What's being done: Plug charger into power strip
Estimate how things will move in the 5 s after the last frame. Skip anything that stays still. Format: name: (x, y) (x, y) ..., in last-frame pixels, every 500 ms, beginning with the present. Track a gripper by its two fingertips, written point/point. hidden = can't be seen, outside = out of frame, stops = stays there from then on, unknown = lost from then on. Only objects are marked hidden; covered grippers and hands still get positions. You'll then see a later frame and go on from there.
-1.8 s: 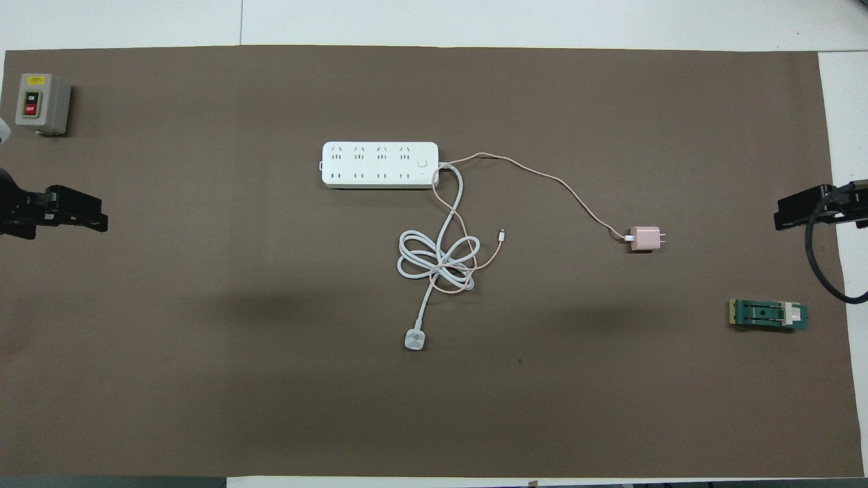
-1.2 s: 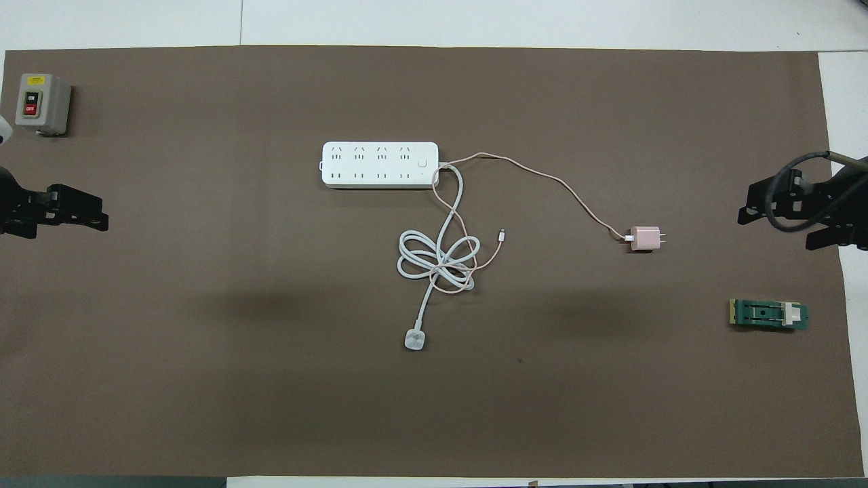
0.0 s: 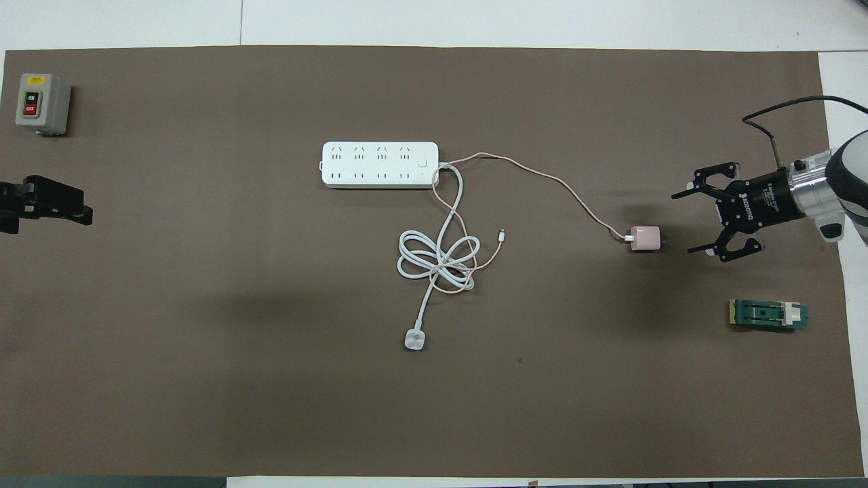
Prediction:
pink charger: (646, 239) (646, 239) (646, 239) (645, 239) (641, 240) (611, 205) (543, 181) (467, 189) (385, 206) (357, 210) (349, 211)
robot's left gripper: (83, 216)/(13, 225) (109, 188)/(52, 207) (178, 140)/(156, 173) (212, 94)/(222, 128) (254, 117)/(271, 129) (288, 177)/(305, 181) (318, 228)/(331, 227) (314, 251)/(327, 246) (300, 225)/(313, 224) (310, 211)/(322, 212) (321, 209)/(332, 215)
robot's right gripper: (691, 248)/(675, 199) (666, 253)/(653, 208) (656, 263)/(644, 218) (649, 259)/(641, 225) (643, 251)/(638, 229) (615, 218)/(609, 194) (550, 194)/(544, 166) (473, 203)/(466, 175) (396, 220)/(391, 191) (359, 226)/(356, 197) (356, 225)/(354, 196)

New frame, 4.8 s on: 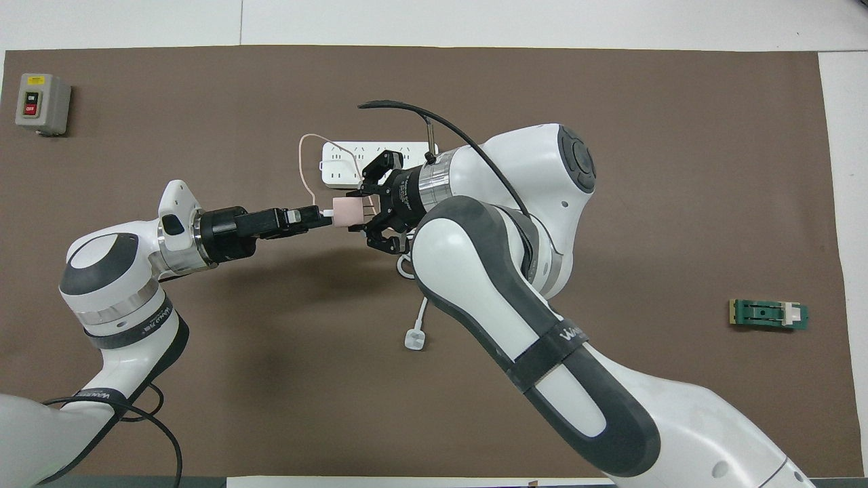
pink charger: (349, 211) (349, 211) (349, 211) (349, 211) (349, 211) (348, 211) (346, 212) (332, 200) (306, 178) (277, 157) (217, 153)
robot's left gripper: (317, 210)/(328, 215) (323, 204)/(335, 218) (323, 202)/(336, 218) (332, 200)/(343, 212) (337, 198)/(346, 208) (340, 197)/(349, 206) (349, 200)/(352, 202) (348, 201)/(351, 202) (336, 192)/(339, 193) (280, 142)/(281, 146) (221, 139)/(215, 147)
robot's right gripper: (355, 226)/(353, 197) (355, 226)/(353, 197) (355, 226)/(353, 197) (355, 226)/(353, 197) (355, 226)/(353, 197) (354, 226)/(352, 198) (354, 227)/(352, 198) (355, 230)/(353, 190) (363, 234)/(362, 176) (431, 181)/(435, 122) (509, 151)/(513, 90)

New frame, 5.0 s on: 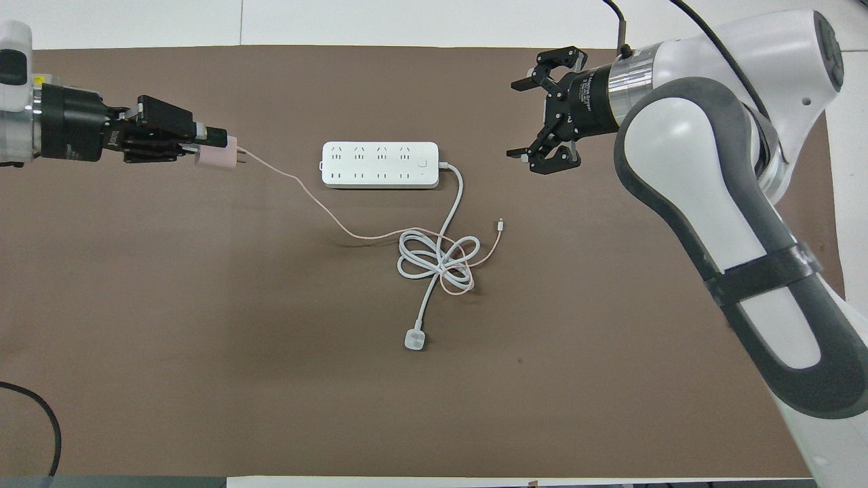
pink charger: (217, 153) (144, 212) (131, 222) (148, 225) (165, 223) (169, 202) (209, 182) (270, 168) (322, 172) (331, 172) (330, 166)
robot's left gripper: (222, 138)/(216, 146) (154, 197)/(140, 207) (131, 210)/(114, 219) (155, 209)/(138, 222) (166, 208)/(150, 223) (159, 195)/(145, 212) (205, 166)/(199, 184) (259, 158)/(259, 175) (316, 166)/(316, 182) (321, 165)/(320, 180) (321, 157)/(320, 172)
robot's right gripper: (509, 151)/(513, 90) (586, 158)/(574, 96) (639, 169)/(599, 125) (716, 159)/(654, 149) (802, 183)/(728, 192) (834, 225)/(757, 233) (824, 223)/(750, 230) (826, 225)/(751, 231) (831, 225)/(756, 230) stops

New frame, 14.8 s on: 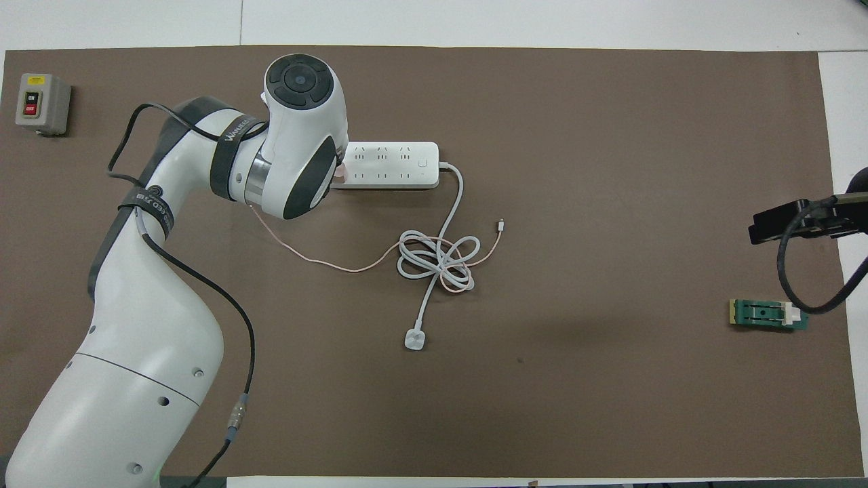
robot's left gripper: (329, 163)/(326, 178) (327, 164)/(326, 178) (327, 163)/(325, 178) (332, 142)/(327, 181) (304, 125)/(297, 178) (229, 102)/(204, 161) (94, 128)/(38, 172) (44, 152)/outside (27, 215)/outside (62, 229)/outside (104, 240)/(39, 259)

